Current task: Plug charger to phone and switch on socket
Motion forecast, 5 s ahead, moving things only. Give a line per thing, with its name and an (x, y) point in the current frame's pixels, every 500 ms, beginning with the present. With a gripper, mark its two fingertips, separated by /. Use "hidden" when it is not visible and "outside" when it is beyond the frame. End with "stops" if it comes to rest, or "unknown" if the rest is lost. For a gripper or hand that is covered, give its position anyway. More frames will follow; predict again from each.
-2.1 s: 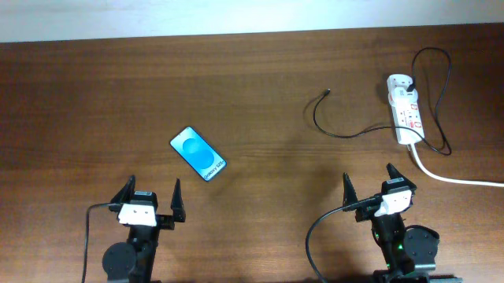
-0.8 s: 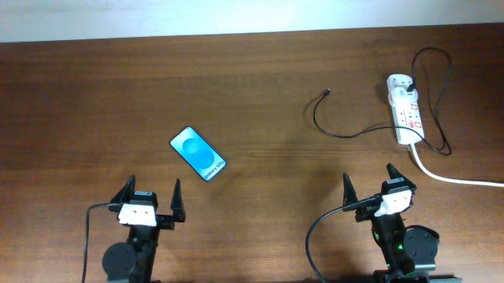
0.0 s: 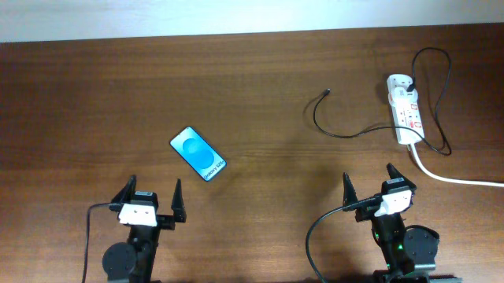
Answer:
robot's left gripper: (135, 177)/(177, 180) (128, 163)/(172, 163) (177, 120)/(211, 115) (178, 123)/(212, 103) (176, 146)/(206, 125) (179, 159)/(208, 140) (184, 162)/(211, 142) (186, 167)/(211, 145) (189, 165)/(209, 147) stops

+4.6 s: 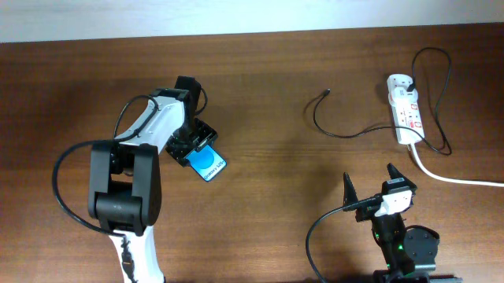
blue-screen smartphone: (198, 153) (201, 151) (214, 145) (238, 135) (248, 129) (254, 126) stops
robot's left gripper: (189, 166)/(209, 148) (187, 167)/(208, 151) (193, 146)/(216, 130) (230, 142)/(252, 124) (244, 135)/(263, 114) (247, 134)/(265, 111) stops
robot's right gripper: (346, 173)/(387, 165) (346, 173)/(387, 165) (346, 173)/(387, 165) (346, 173)/(387, 165) (339, 176)/(379, 163) (303, 248)/(315, 202) (310, 221)/(328, 184) (306, 159)/(314, 142) (296, 147)/(310, 155) (280, 156)/(310, 161) (252, 127)/(281, 131)

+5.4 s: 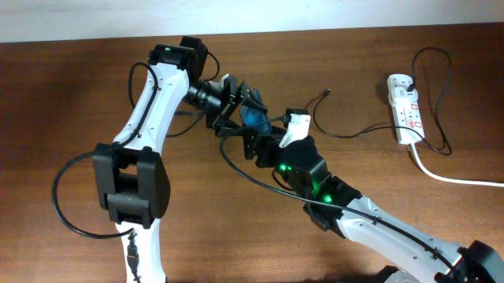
blue-screen smartphone: (255, 123) (255, 123) (255, 123) (255, 123) (255, 123) (254, 127) (264, 130) (275, 134) (262, 136) (250, 139) (239, 147)
robot's left gripper: (248, 131)/(265, 109) (248, 131)/(265, 109) (248, 131)/(265, 109) (248, 131)/(265, 109) (247, 131)/(265, 109) (242, 132)/(263, 103) (112, 120)/(136, 94) (63, 216)/(127, 205) (199, 150)/(202, 135) (228, 155)/(226, 129) (234, 149)/(232, 133)
robot's right gripper: (244, 126)/(269, 127) (245, 122)/(263, 123) (247, 124)/(258, 124) (250, 127)/(257, 127) (253, 127)/(257, 128) (253, 124)/(257, 124) (286, 128)/(286, 128) (281, 135)/(281, 136) (281, 136)/(282, 136) (255, 138)/(255, 138) (244, 147)/(244, 148)

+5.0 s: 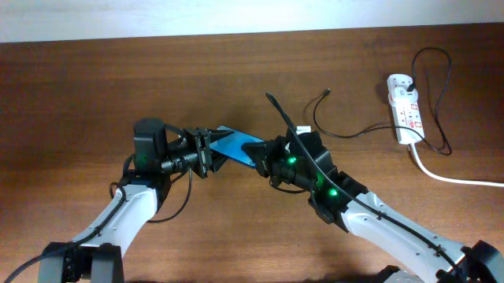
blue-screen smartphone: (239, 147) (239, 147) (226, 145) (236, 139) (247, 130) (247, 130) (247, 130) (247, 126) (248, 117) (249, 113) (250, 112)
black charger cable: (398, 119) (398, 119) (398, 119) (398, 119) (398, 119) (398, 119) (397, 119) (392, 126) (381, 143) (370, 154) (360, 157)
robot's left gripper: (234, 149)/(232, 133) (233, 143)/(233, 139) (219, 140)/(219, 139) (231, 141)/(231, 140) (243, 121)/(243, 121) (243, 121)/(243, 121) (243, 122)/(243, 121) (243, 122)/(243, 121) (243, 115)/(243, 115) (249, 103)/(249, 103) (248, 102)/(248, 102)
robot's right gripper: (244, 147)/(244, 148) (245, 143)/(247, 149) (256, 144)/(276, 168) (310, 129)/(342, 151) (316, 92)/(336, 105) (315, 93)/(328, 101) (311, 101)/(317, 103) (321, 103)/(321, 103) (330, 147)/(330, 147) (289, 188)/(289, 188) (264, 172)/(264, 172)

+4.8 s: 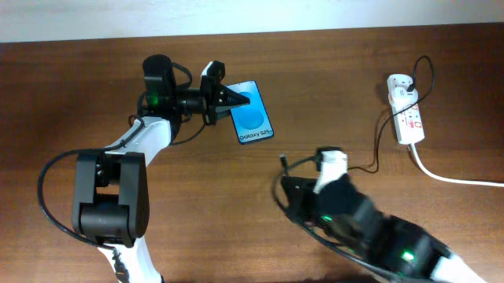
black charger cable: (363, 157) (357, 156) stops
robot's right gripper: (285, 180)/(286, 180) (259, 168)/(259, 168) (262, 166)/(262, 166) stops

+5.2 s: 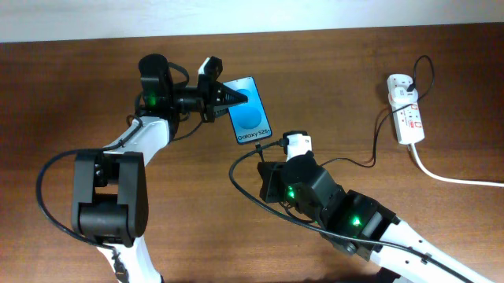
blue-screen smartphone: (247, 110) (248, 111) (249, 112) (250, 112) (248, 110) (247, 105) (265, 106) (270, 116) (255, 116) (217, 114) (194, 119)
black charger cable: (353, 156) (352, 155) (352, 155) (351, 154) (350, 153) (350, 152) (358, 156) (358, 162) (359, 167) stops
robot's left gripper: (246, 100)/(246, 100) (247, 100)/(247, 100) (249, 100)/(248, 100) (251, 102)/(251, 101) (250, 100)/(250, 100) (249, 95)/(249, 95) (266, 96)/(266, 95) (352, 112)/(353, 112) (270, 107)/(271, 107) (191, 110)/(192, 109) (192, 107)/(192, 107)
robot's right gripper: (261, 165)/(262, 165) (261, 164)/(261, 164) (255, 156)/(261, 156) (252, 166)/(278, 162) (259, 158)/(259, 158) (257, 152)/(258, 152) (263, 177)/(302, 166) (392, 203)/(436, 204) (400, 183)/(444, 194) (270, 197)/(306, 184) (258, 242)/(280, 218)

